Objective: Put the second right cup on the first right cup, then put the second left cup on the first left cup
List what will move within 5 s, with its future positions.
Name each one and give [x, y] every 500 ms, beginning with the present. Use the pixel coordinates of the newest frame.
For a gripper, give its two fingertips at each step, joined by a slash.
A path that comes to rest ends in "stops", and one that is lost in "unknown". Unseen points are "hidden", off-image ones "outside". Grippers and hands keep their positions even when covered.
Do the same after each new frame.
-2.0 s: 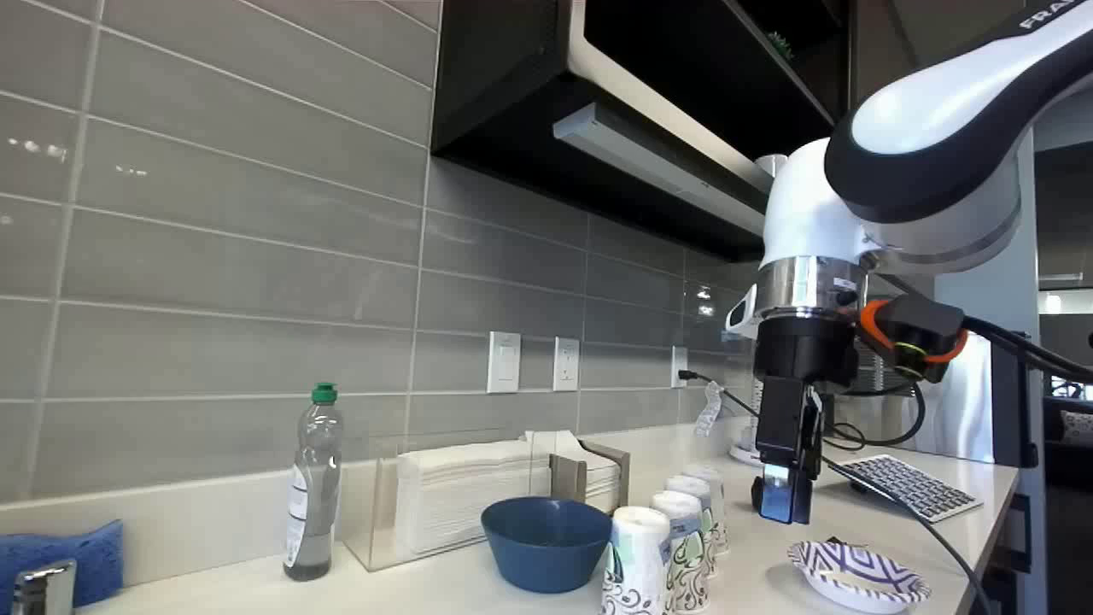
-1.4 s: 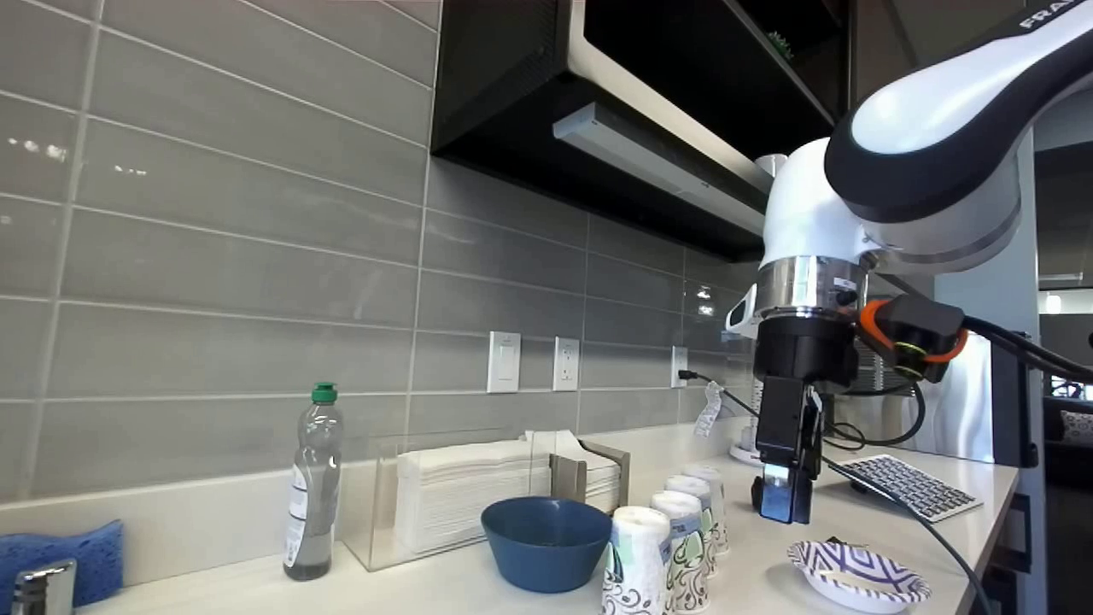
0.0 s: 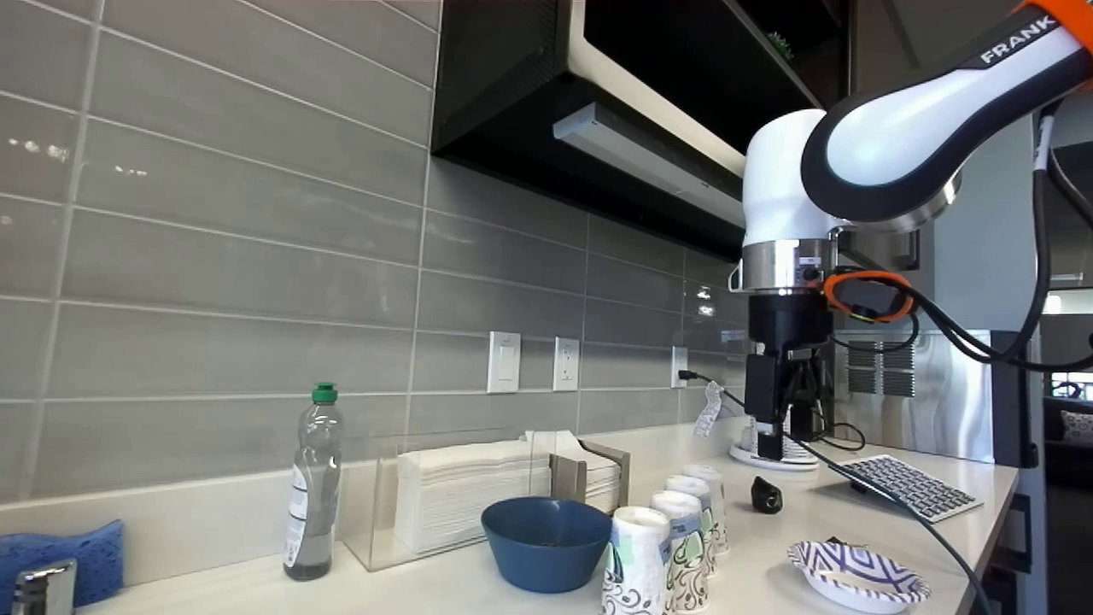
patterned white paper cup: [690, 528] [690, 528] [690, 528] [690, 528] [690, 528] [690, 528] [690, 528] [692, 528] [690, 526] [686, 510] [702, 431]
gripper: [801, 440]/[772, 457] [781, 431]/[749, 446] [760, 430]/[730, 449] [746, 442]/[716, 461] [749, 457]/[714, 474] [751, 472]/[706, 479] [739, 474]/[689, 477] [724, 486]/[691, 486] [709, 485]/[704, 485] [705, 470]/[704, 470] [726, 389]/[725, 389]

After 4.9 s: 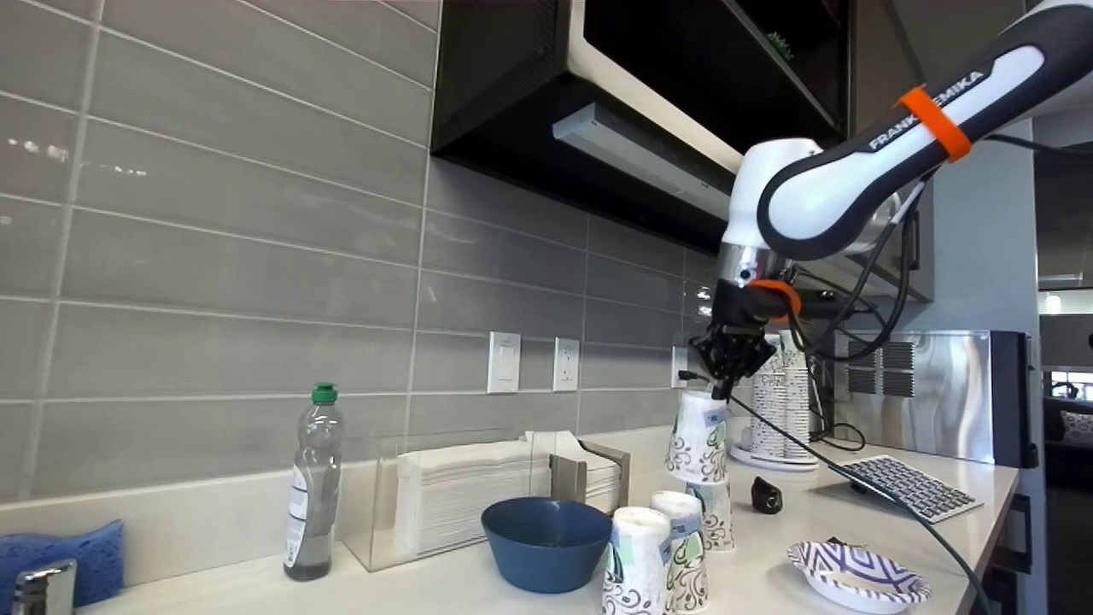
patterned white paper cup: [699, 437] [726, 393] [718, 410] [712, 428] [708, 447] [703, 469] [698, 504] [697, 515] stops
gripper: [721, 401]/[720, 401] [750, 354]/[749, 354] [739, 374]/[738, 374] [726, 393]/[725, 394] [725, 408]/[724, 408] [719, 428]/[718, 428] [711, 462]/[710, 462] [713, 468]/[705, 471] [731, 445]/[700, 452] [734, 447]/[688, 452] [729, 472]/[681, 477]

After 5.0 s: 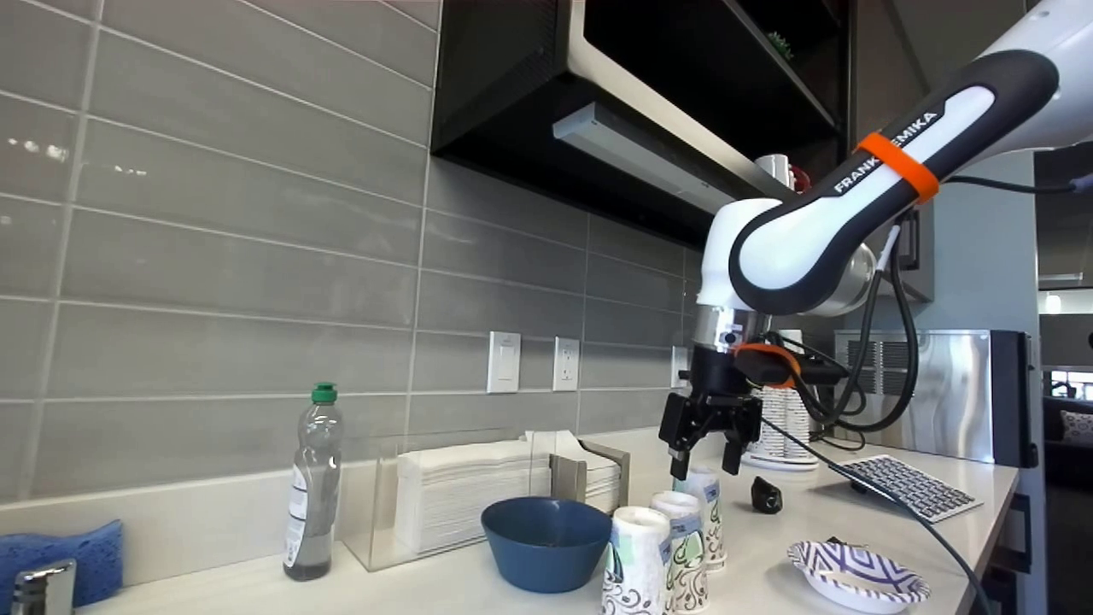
patterned white paper cup: [676, 552] [676, 552] [679, 550] [680, 547] [682, 517] [682, 467] [658, 436] [648, 440] [640, 460] stops
gripper: [729, 472]/[681, 477] [729, 492]/[682, 499] [713, 499]/[690, 503] [698, 499]/[697, 499] [699, 474]/[698, 474] [704, 419]/[703, 420] [678, 382]/[677, 383] [664, 383]/[663, 383] [653, 407]/[653, 408] stops

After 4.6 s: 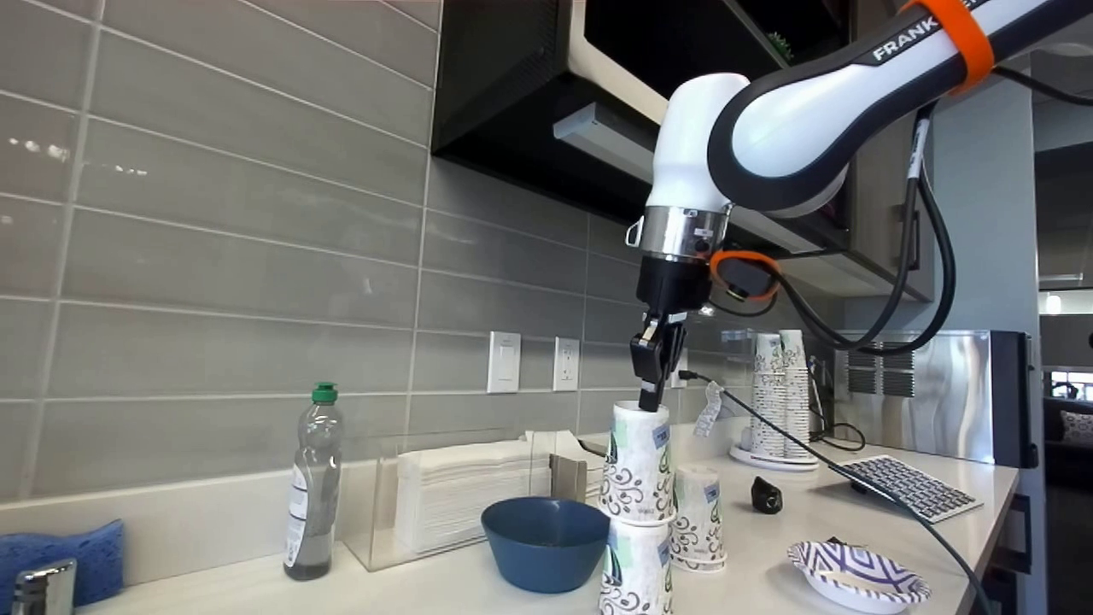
patterned white paper cup: [639, 463] [640, 465] [642, 466] [642, 469] [643, 483] [640, 533] [640, 565] [640, 565] [646, 564] [659, 557] [670, 550]
patterned white paper cup: [637, 569] [639, 569] [640, 569] [640, 569] [640, 569] [640, 569] [640, 569] [640, 569] [646, 569] [659, 563] [669, 557]
gripper: [650, 408]/[649, 409] [649, 408]/[649, 408] [650, 408]/[650, 409] [651, 409]/[651, 409] [652, 419]/[651, 420] [653, 439]/[643, 448] [663, 462]/[640, 481] [661, 492]/[649, 503] [660, 507]/[660, 507] [671, 501]/[671, 502] [690, 489]/[690, 489]

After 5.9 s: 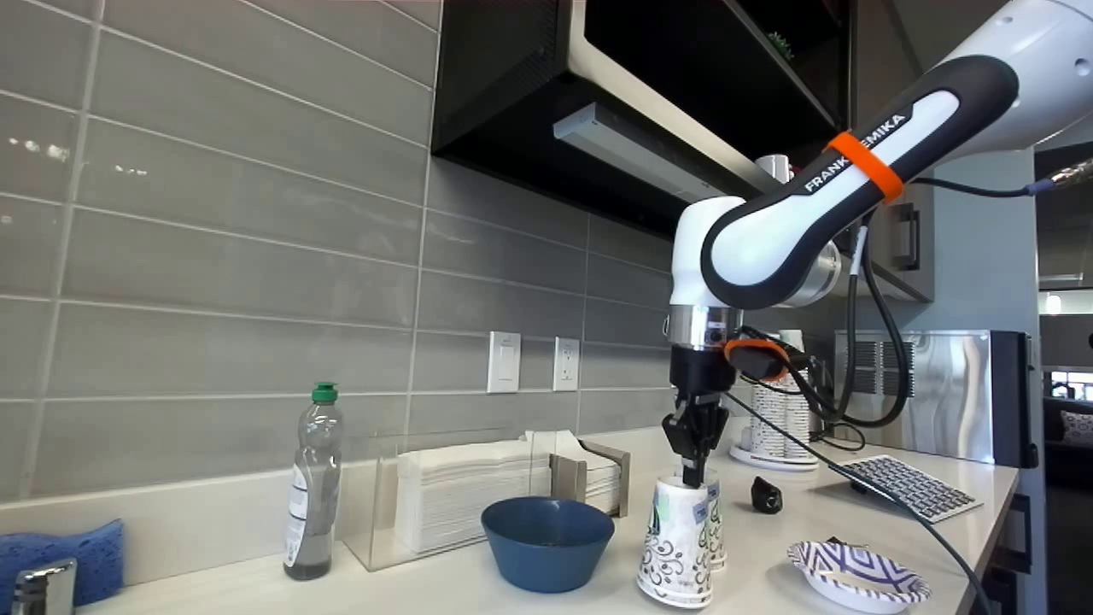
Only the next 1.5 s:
gripper: [694, 484]/[694, 484] [695, 484]/[690, 486] [702, 455]/[679, 466] [720, 405]/[690, 422]

